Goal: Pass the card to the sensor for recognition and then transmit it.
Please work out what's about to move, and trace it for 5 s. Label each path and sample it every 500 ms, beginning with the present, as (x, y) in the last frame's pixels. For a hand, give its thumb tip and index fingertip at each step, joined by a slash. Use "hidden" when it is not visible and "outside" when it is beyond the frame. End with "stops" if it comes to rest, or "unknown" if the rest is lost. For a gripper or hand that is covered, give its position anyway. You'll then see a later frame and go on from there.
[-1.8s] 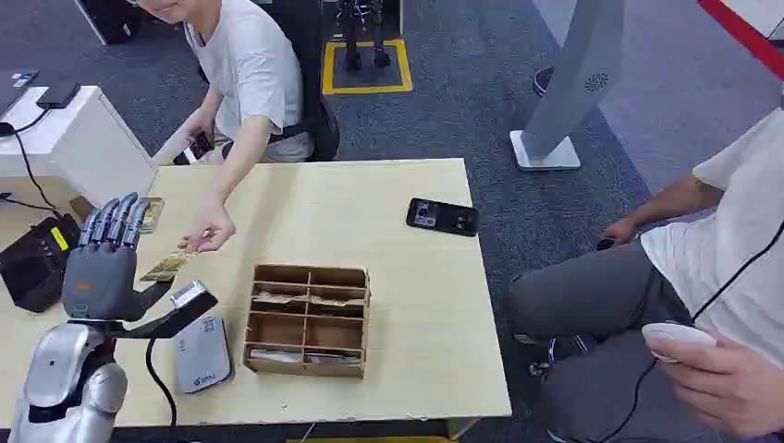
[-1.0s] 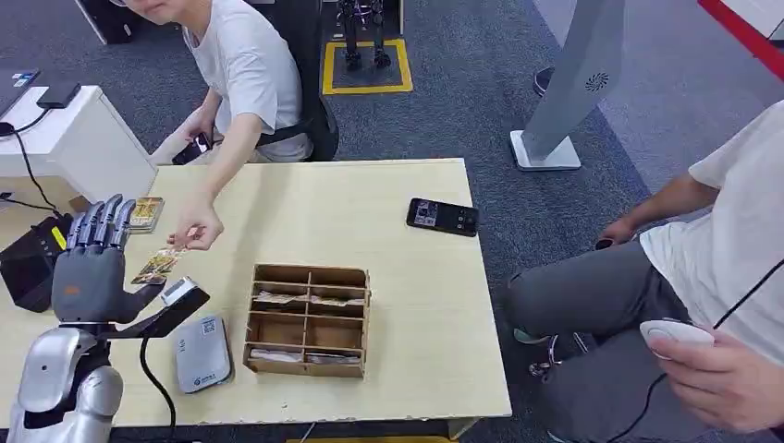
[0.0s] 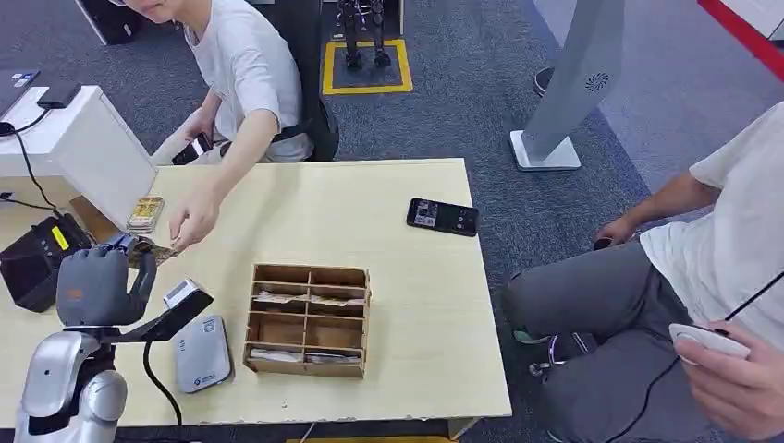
yellow printed card: (149, 252) (156, 258) (159, 270) (150, 304) (145, 316) (150, 322) (160, 328) (166, 325) (170, 324) (171, 330) (172, 337)
yellow printed card: hidden hidden (209, 217) hidden hidden (267, 226) (278, 266) (277, 270) (278, 277) (287, 307) (295, 338)
yellow printed card: (281, 297) (281, 297) (281, 297) (281, 287) (284, 240) (285, 218) hidden hidden (287, 223) (293, 249) (300, 274)
wooden compartment organizer: (307, 321) (307, 321) (307, 321) (308, 310) (309, 263) (310, 240) (310, 240) (310, 240) (312, 245) (320, 271) (328, 296)
white handheld controller: (709, 345) (718, 389) (727, 426) (726, 435) (691, 427) (664, 423) (656, 424) (647, 427) (643, 430) hidden hidden
dark smartphone: (192, 151) (196, 151) (200, 153) (203, 157) (203, 157) (203, 157) (203, 157) (203, 157) (201, 156) (188, 152) (175, 148)
left five-fingered robot hand: (149, 255)/(140, 244) (144, 261)/(134, 246) (140, 273)/(129, 256) (141, 302)/(123, 290) (137, 315)/(120, 303) (140, 321)/(125, 307) (150, 327)/(138, 312) (157, 325)/(146, 309) (161, 323)/(151, 308) (162, 330)/(153, 315) (163, 337)/(155, 321)
assistant's right-side hand: (173, 239)/(175, 248) (197, 219)/(194, 225) (231, 214)/(226, 219) (291, 251)/(299, 263) (282, 210)/(286, 218) (264, 214)/(265, 224) (267, 250)/(270, 263) (268, 224)/(270, 238) (276, 190)/(281, 196) (270, 203)/(280, 211) (264, 216)/(278, 226)
assistant's left-side hand: (197, 136)/(186, 143) (201, 139)/(190, 147) (206, 142)/(193, 151) (210, 150)/(196, 156) (212, 151)/(197, 157) (212, 151)/(197, 157) (212, 151)/(196, 157) (212, 151)/(196, 157) (209, 149)/(193, 155) (198, 144)/(183, 144) (187, 139)/(172, 134)
operator's right-side hand with watch: (710, 326)/(675, 348) (715, 370)/(682, 394) (721, 410)/(694, 434) (722, 426)/(707, 441) (682, 411)/(661, 437) (655, 405)/(635, 434) (647, 407)/(630, 436) (637, 410)/(627, 440) (633, 418)/(625, 441) (630, 425)/(625, 441) (628, 432)/(625, 441)

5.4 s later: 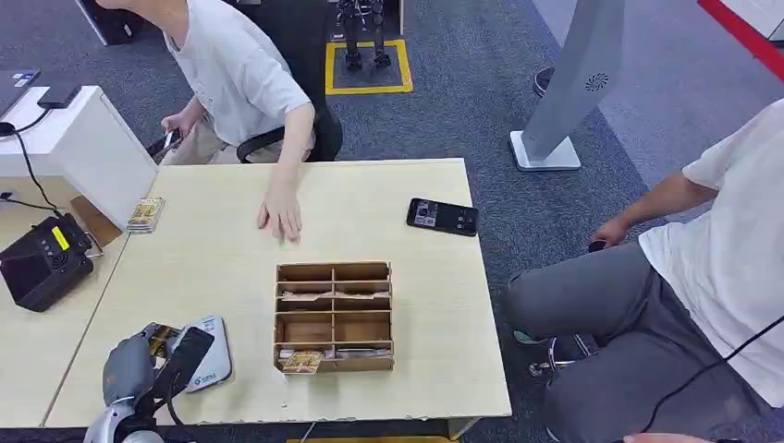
yellow printed card: (173, 341) (169, 346) (175, 344) (118, 265) (72, 199) (70, 186) (72, 183) (75, 182) (108, 191) (134, 201) (139, 207)
white handheld controller: hidden (647, 438) (723, 419) (645, 356) (581, 303) (571, 286) (585, 300) (605, 322) (628, 316) (665, 298) (723, 275)
dark smartphone: (164, 144) hidden hidden hidden hidden (27, 80) (25, 79) (23, 77) (26, 73) (28, 67) (25, 60)
left five-fingered robot hand: (164, 343)/(157, 326) (159, 348)/(151, 333) (163, 345)/(154, 330) (109, 268)/(90, 254) (66, 203)/(41, 189) (67, 190)/(52, 175) (72, 187)/(59, 173) (78, 186)/(65, 174) (80, 200)/(50, 151) (118, 226)/(81, 150) (209, 264)/(189, 192)
assistant's right-side hand: (260, 226)/(277, 237) (239, 199)/(250, 214) (241, 197)/(251, 214) (242, 196)/(252, 213) (218, 189)/(231, 209) (96, 159)/(124, 198) (84, 163)/(101, 195) (101, 176)/(100, 195) (124, 183)/(121, 194) (141, 188)/(140, 196) (145, 192)/(147, 201)
assistant's left-side hand: (179, 135)/(164, 126) outside outside outside outside (45, 78)/(51, 84) (37, 71)/(43, 82) (25, 63)/(32, 80) (28, 63)/(35, 79) (36, 61)/(37, 76) (46, 55)/(30, 71)
operator's right-side hand with watch: (626, 438)/(625, 441) (639, 428)/(637, 441) (720, 395)/(686, 425) (647, 336)/(613, 361) (586, 286)/(552, 307) (578, 271)/(540, 287) (584, 283)/(553, 302) (593, 302)/(572, 327) (619, 295)/(593, 317) (658, 278)/(631, 299) (710, 258)/(696, 283)

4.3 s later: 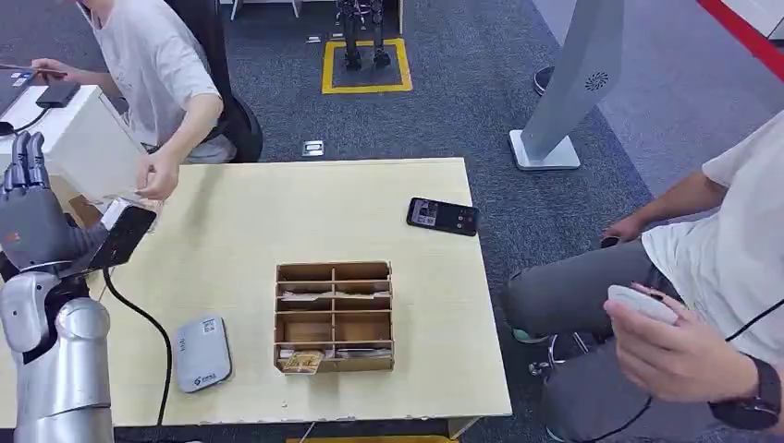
yellow printed card: (132, 198) (137, 204) (142, 210) stops
white handheld controller: (642, 307) (700, 284) (758, 262) (726, 272) (702, 284) (686, 293) (677, 290) (674, 284) (682, 272) (680, 268) (679, 259)
dark smartphone: (29, 70) (26, 63) (23, 56) (28, 74) (28, 74) (35, 72) (39, 74) (38, 75) (43, 72) (44, 82) (44, 82)
left five-fingered robot hand: (81, 210)/(38, 133) (173, 249)/(146, 175) (265, 287)/(254, 217) (297, 324)/(305, 264) (298, 330)/(313, 271) (291, 327)/(310, 268) (286, 325)/(304, 266) (282, 327)/(298, 266) (284, 330)/(300, 266) stops
assistant's right-side hand: (140, 186)/(137, 193) (144, 190)/(144, 199) (147, 195)/(152, 204) (147, 191)/(154, 202) (149, 194)/(155, 203) (149, 197)/(156, 206) (146, 202)/(157, 212) (148, 204)/(156, 219) (151, 193)/(149, 210) stops
assistant's left-side hand: (32, 64)/(39, 78) (42, 58)/(32, 73) (52, 51)/(26, 68) (42, 66)/(32, 77) (26, 67)/(30, 81) (25, 65)/(32, 80) (28, 68)/(34, 81) (35, 70)/(34, 81) (27, 65)/(34, 80) (38, 77)/(47, 83) (105, 93)/(113, 104)
operator's right-side hand with watch: (637, 286)/(605, 306) (689, 266)/(670, 290) (742, 245)/(734, 274) (718, 260)/(697, 270) (698, 275)/(671, 278) (685, 282)/(654, 288) (679, 281)/(647, 286) (675, 275)/(644, 280) (682, 263)/(652, 268) (681, 261)/(649, 264) (691, 250)/(650, 255)

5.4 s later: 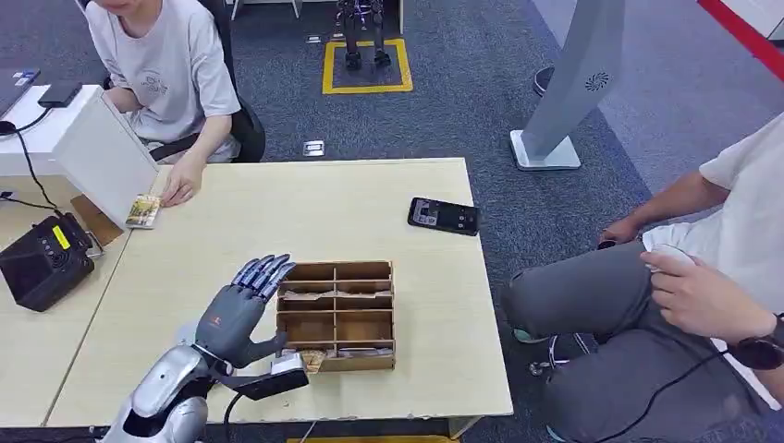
white handheld controller: (670, 261) (666, 253) (660, 252) (657, 253) (655, 254) (653, 255) (653, 254) (655, 253) (655, 253) (658, 251) (664, 249)
dark smartphone: (44, 82) (44, 82) (44, 82) (51, 82) (57, 82) (62, 82) (68, 82) (91, 84) (97, 84) stops
left five-fingered robot hand: (287, 337)/(294, 264) (290, 337)/(300, 263) (293, 337)/(301, 263) (298, 331)/(306, 258) (303, 325)/(310, 253) (307, 322)/(312, 250) (307, 322)/(312, 250) (305, 325)/(312, 254) (306, 326)/(312, 255) (304, 319)/(308, 262) (300, 300)/(298, 278)
assistant's right-side hand: (163, 193)/(162, 204) (152, 193)/(158, 214) (151, 192)/(154, 212) (127, 145)/(129, 161) (103, 97)/(103, 111) (88, 70)/(91, 82) (89, 74)/(96, 86) (96, 82)/(100, 93) (97, 84)/(102, 94) (100, 85)/(103, 95) (103, 88)/(103, 96)
assistant's left-side hand: (104, 92)/(111, 103) (104, 89)/(111, 102) (104, 89)/(111, 102) (90, 81)/(91, 92) (76, 73)/(70, 83) (68, 69)/(58, 77) (71, 69)/(61, 77) (74, 73)/(64, 79) (76, 75)/(66, 80) (76, 76)/(71, 82) (74, 76)/(79, 84)
operator's right-side hand with watch: (686, 255)/(641, 257) (682, 250)/(637, 250) (677, 248)/(630, 250) (675, 249)/(628, 250) (673, 250)/(626, 250) (671, 251)/(625, 250) (672, 251)/(625, 251) (673, 251)/(629, 252) (674, 250)/(631, 251) (676, 249)/(634, 250) (680, 247)/(639, 249)

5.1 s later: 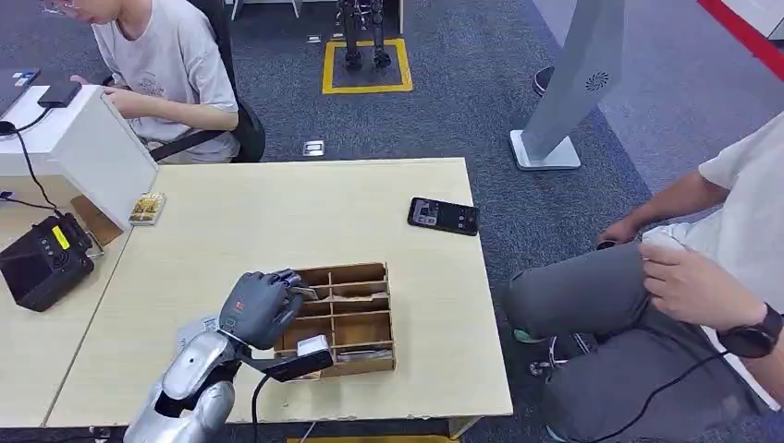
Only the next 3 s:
yellow printed card: (299, 292) (299, 292) (285, 275) (218, 230) (151, 184) (158, 177) (171, 180)
white handheld controller: (665, 248) hidden hidden hidden (544, 240) (543, 241) (558, 252)
dark smartphone: (100, 84) (100, 84) (100, 84) (76, 83) (51, 81) (45, 80) (43, 79)
left five-fingered robot hand: (299, 296)/(296, 281) (300, 296)/(298, 281) (283, 274)/(287, 259) (217, 229)/(219, 213) (150, 184)/(151, 166) (160, 180)/(157, 161) (174, 185)/(170, 165)
assistant's right-side hand: (104, 88)/(103, 97) (104, 88)/(104, 97) (108, 89)/(115, 103) (123, 112)/(124, 123) (139, 134)/(133, 144) (168, 162)/(165, 180) (185, 177)/(183, 198)
assistant's left-side hand: (74, 76)/(81, 84) (74, 76)/(81, 84) (66, 76)/(77, 84) (57, 74)/(59, 83) (47, 71)/(40, 81) (44, 69)/(38, 79) (44, 65)/(40, 77)
operator's right-side hand with watch: (681, 247)/(639, 248) outside outside outside (561, 233)/(523, 247) (560, 233)/(521, 248) (575, 244)/(532, 257)

